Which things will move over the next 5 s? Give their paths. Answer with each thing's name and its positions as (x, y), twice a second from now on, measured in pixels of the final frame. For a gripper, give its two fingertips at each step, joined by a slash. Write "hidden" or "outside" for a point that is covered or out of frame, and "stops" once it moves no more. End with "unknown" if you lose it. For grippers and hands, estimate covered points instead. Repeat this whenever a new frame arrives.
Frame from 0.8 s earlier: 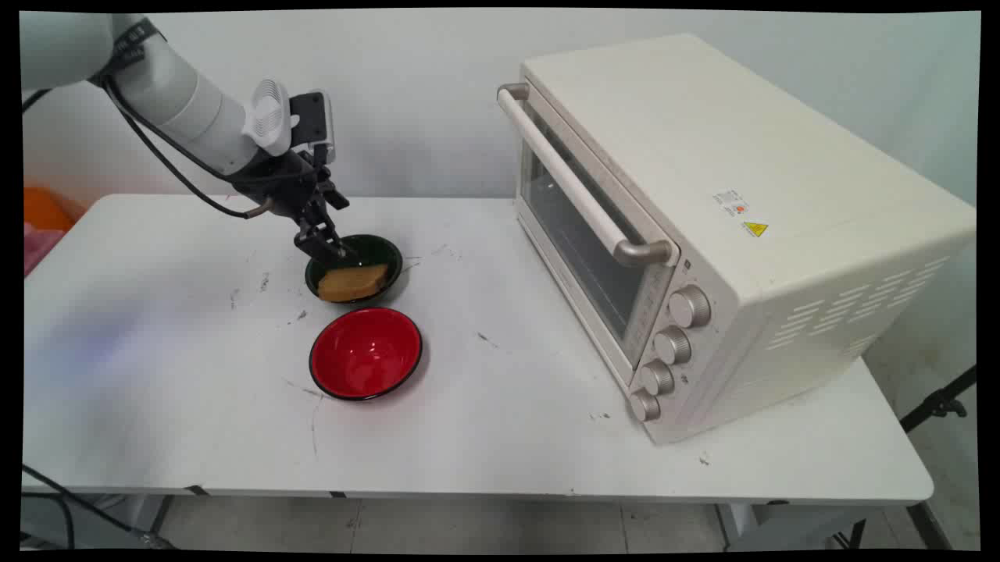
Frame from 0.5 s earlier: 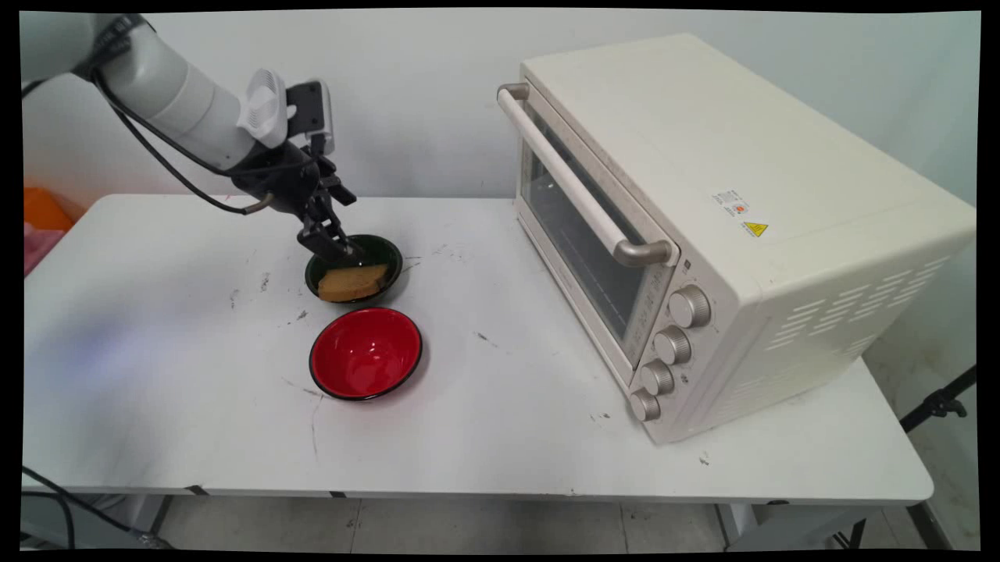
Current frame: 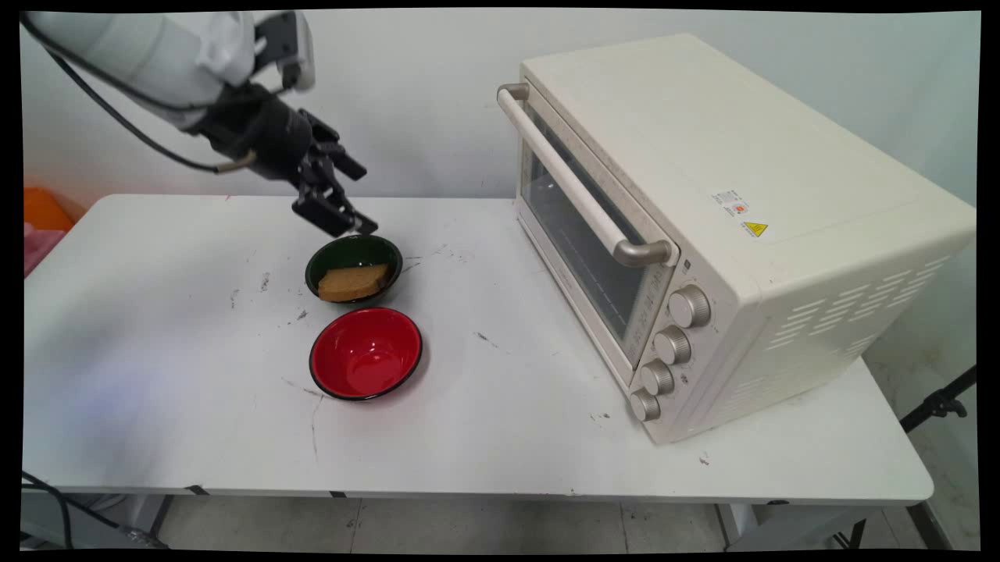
toaster oven glass door with handle: (580, 223) (580, 223) (580, 223) (580, 223) (580, 223) (580, 223) (576, 225) (569, 229) (557, 236) (544, 243) (533, 251)
black robot gripper: (372, 228)/(362, 173) (401, 159)/(384, 109) (468, 92)/(450, 62) (526, 92)/(510, 70) (562, 130)/(547, 112) (572, 147)/(558, 133) (571, 165)/(557, 149) (563, 186)/(551, 169) (543, 208)/(534, 190) (519, 224)/(511, 207) (496, 240)/(489, 225)

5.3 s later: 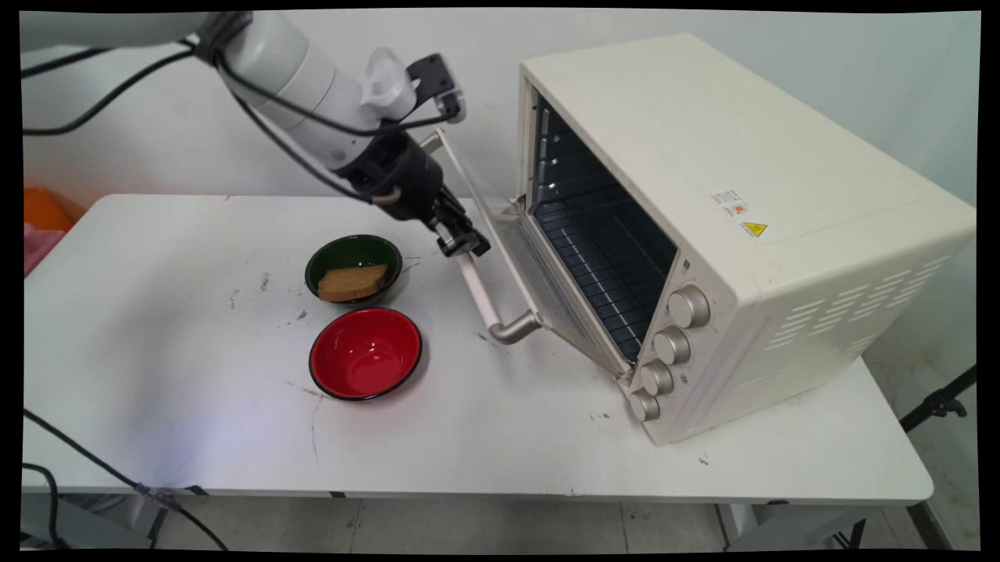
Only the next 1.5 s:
toaster oven glass door with handle: (525, 256) (513, 268) (504, 278) (495, 289)
black robot gripper: (481, 251)/(473, 237) (466, 278)/(460, 262) (448, 297)/(443, 281) (433, 308)/(428, 292)

